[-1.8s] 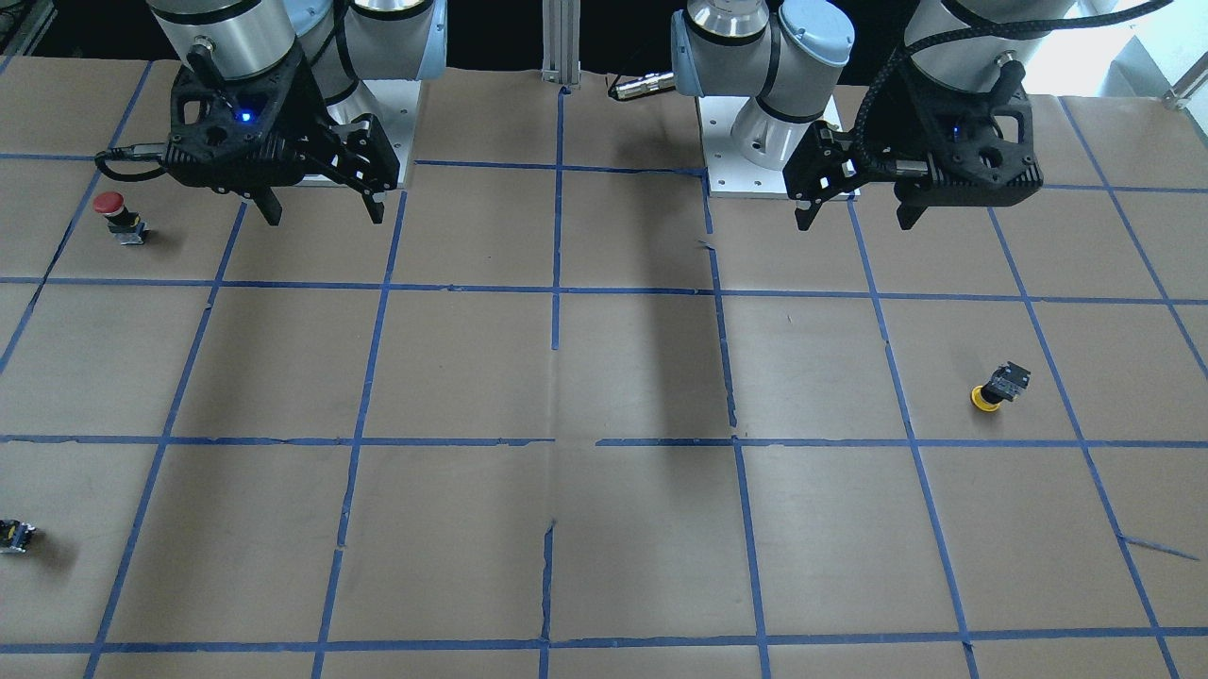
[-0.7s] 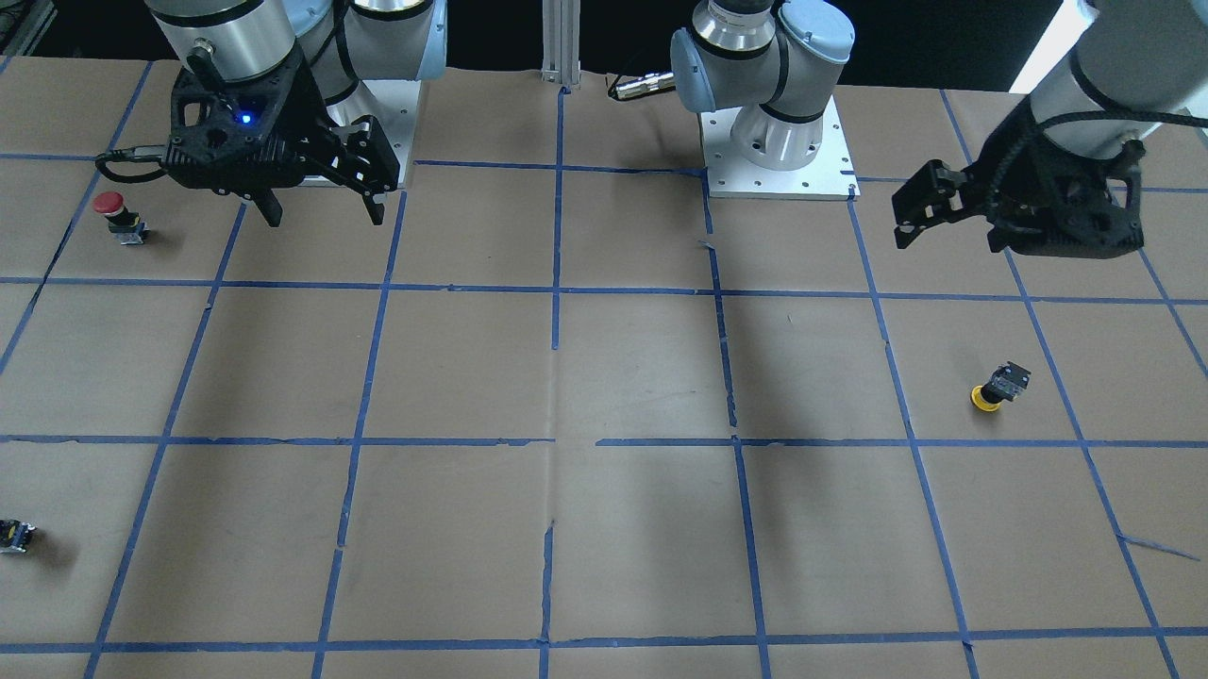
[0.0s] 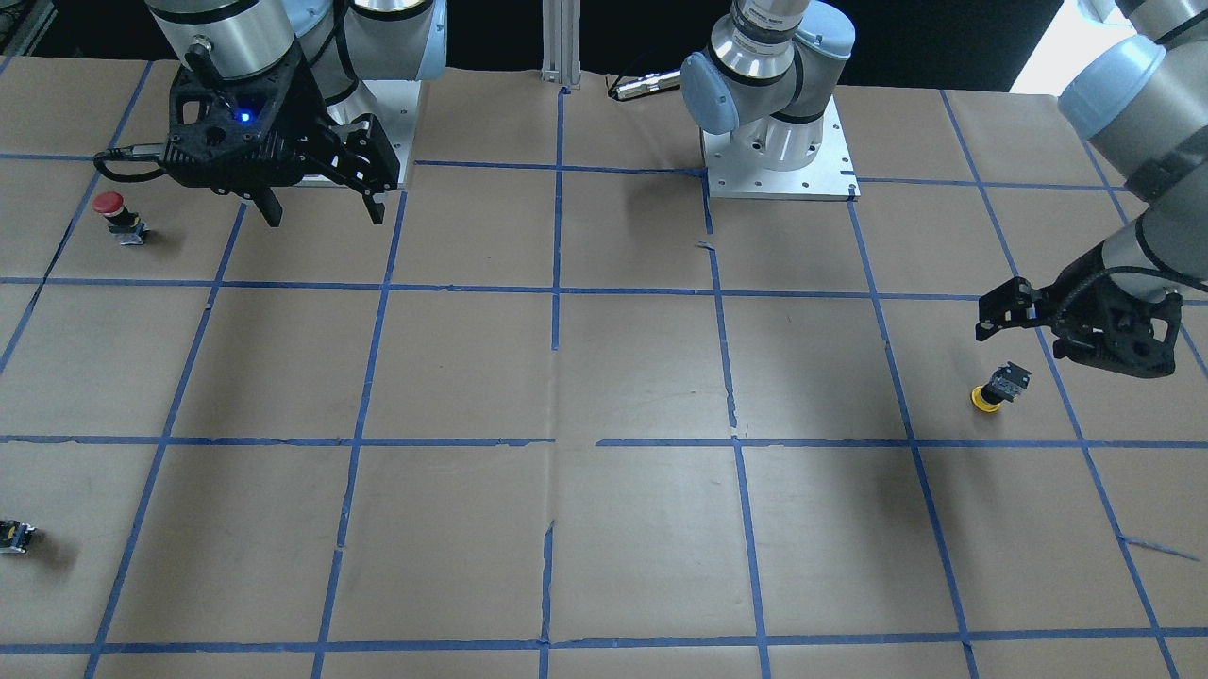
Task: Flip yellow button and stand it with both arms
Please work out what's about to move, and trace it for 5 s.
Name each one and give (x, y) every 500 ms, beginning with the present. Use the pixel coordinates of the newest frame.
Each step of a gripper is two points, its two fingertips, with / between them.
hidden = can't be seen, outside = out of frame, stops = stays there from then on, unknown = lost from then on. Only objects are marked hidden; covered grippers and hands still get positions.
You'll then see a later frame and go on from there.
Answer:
yellow push button: (1000, 387) (1000, 387) (1000, 387) (1000, 387) (1002, 393) (959, 384) (883, 364) (774, 326) (675, 274) (592, 215) (511, 156)
robot's left gripper: (1050, 355)/(979, 338) (1063, 390)/(995, 365) (1049, 401)/(986, 371) (1036, 399)/(980, 371) (1020, 396)/(993, 383) (993, 404)/(966, 388) (905, 371)/(878, 353) (784, 333)/(764, 310) (692, 283)/(679, 255) (582, 217)/(574, 185) (529, 172)/(523, 138)
robot's right gripper: (376, 218)/(283, 220) (376, 219)/(283, 220) (377, 218)/(284, 220) (377, 218)/(285, 220) (377, 218)/(285, 220) (377, 219)/(285, 220) (377, 218)/(284, 219) (358, 221)/(265, 220) (367, 204)/(301, 214) (452, 147)/(429, 174) (460, 133)/(451, 159)

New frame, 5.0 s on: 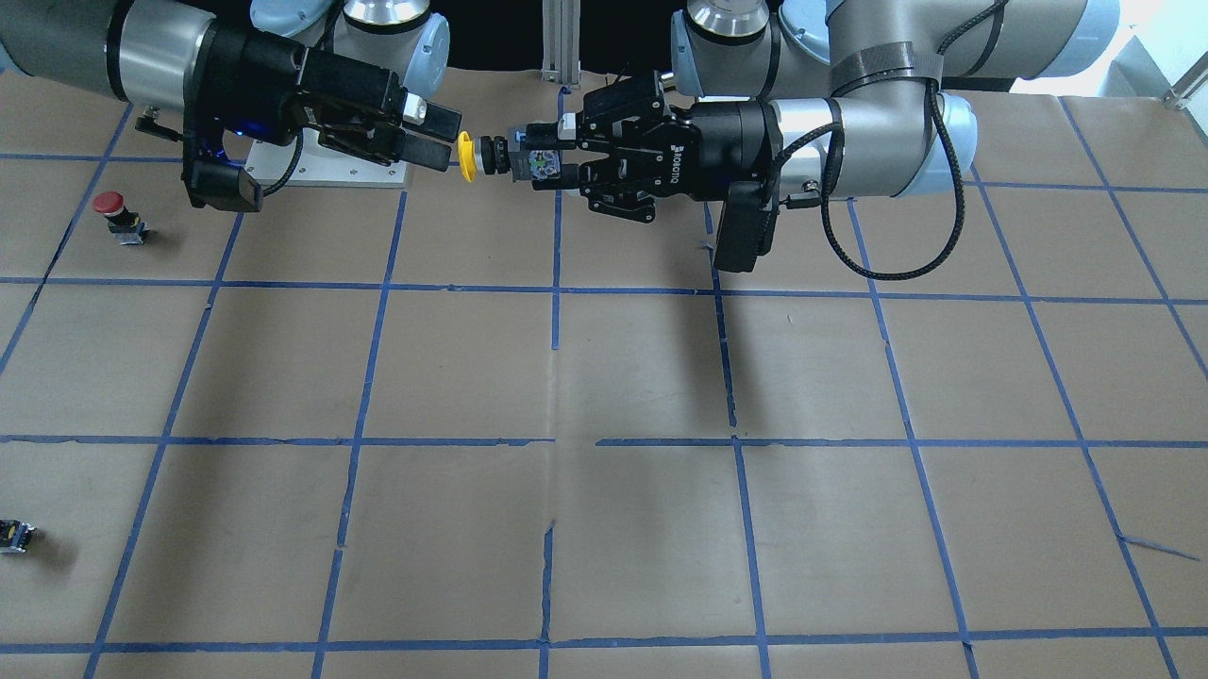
yellow push button: (511, 157) (510, 146) (510, 145) (510, 145) (510, 145) (508, 145) (506, 145) (504, 145) (459, 168) (403, 197) (329, 226)
robot's left gripper: (529, 173)/(523, 138) (525, 161)/(521, 126) (525, 160)/(521, 125) (525, 161)/(521, 125) (526, 161)/(522, 125) (526, 162)/(522, 126) (526, 163)/(522, 127) (543, 176)/(535, 101) (607, 221)/(587, 153) (722, 302)/(673, 259) (825, 330)/(755, 307)
robot's right gripper: (460, 133)/(451, 160) (458, 139)/(452, 152) (463, 137)/(457, 152) (467, 134)/(459, 155) (474, 130)/(466, 151) (477, 136)/(471, 152) (478, 137)/(473, 150) (475, 136)/(471, 149) (450, 162)/(438, 178) (382, 194)/(353, 212) (313, 211)/(281, 230)

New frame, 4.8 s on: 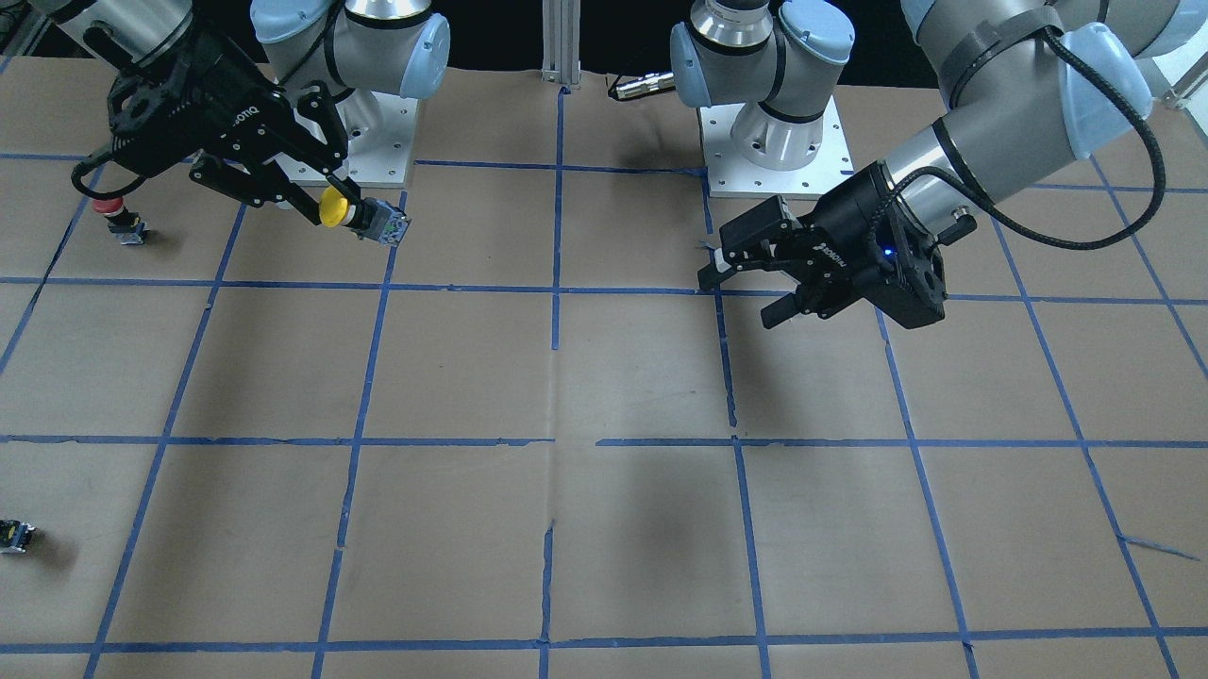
yellow push button: (364, 217) (250, 246) (159, 274) (118, 297) (81, 319) (78, 333) (76, 347) (74, 360) stops
robot's left gripper: (794, 329)/(729, 301) (875, 315)/(789, 299) (861, 280)/(768, 270) (851, 275)/(759, 267) stops
robot's right gripper: (334, 205)/(302, 223) (245, 234)/(214, 252) (153, 265)/(127, 288) (100, 299)/(91, 324) (68, 301)/(76, 319) (52, 315)/(58, 331) (53, 326)/(56, 342) (58, 330)/(61, 351) outside outside (31, 262)/(9, 342)

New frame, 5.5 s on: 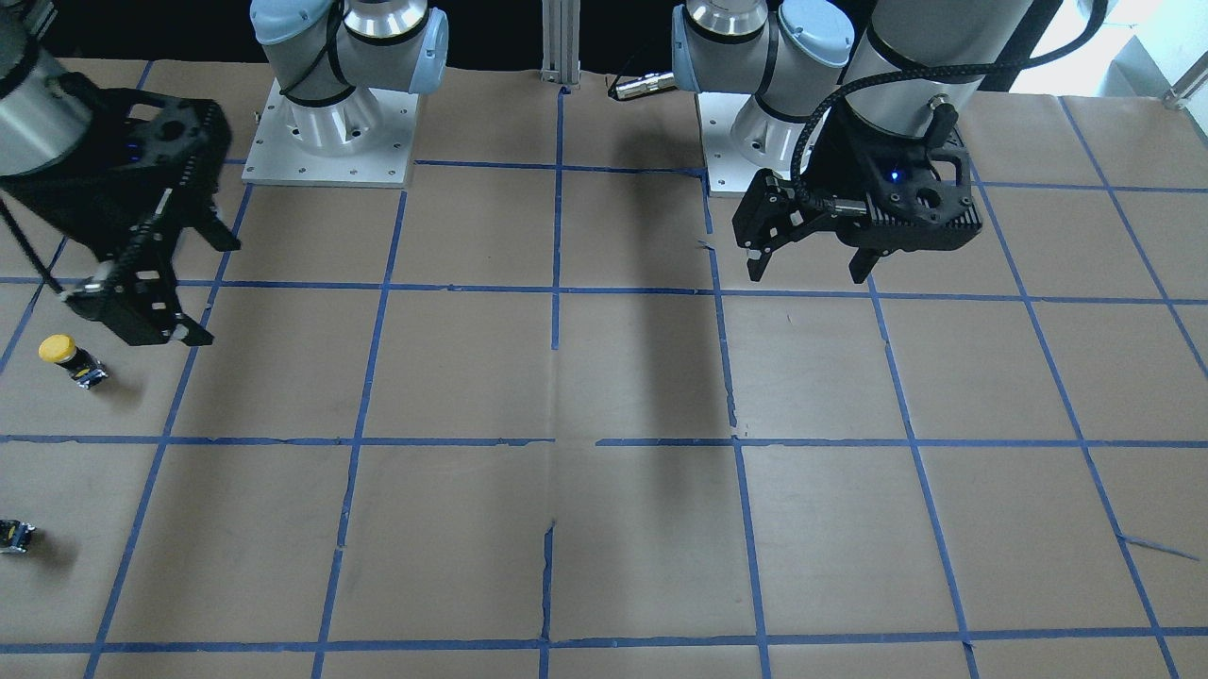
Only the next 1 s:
robot's right gripper: (227, 252)/(198, 337) (358, 233)/(306, 311) (386, 217)/(298, 269)

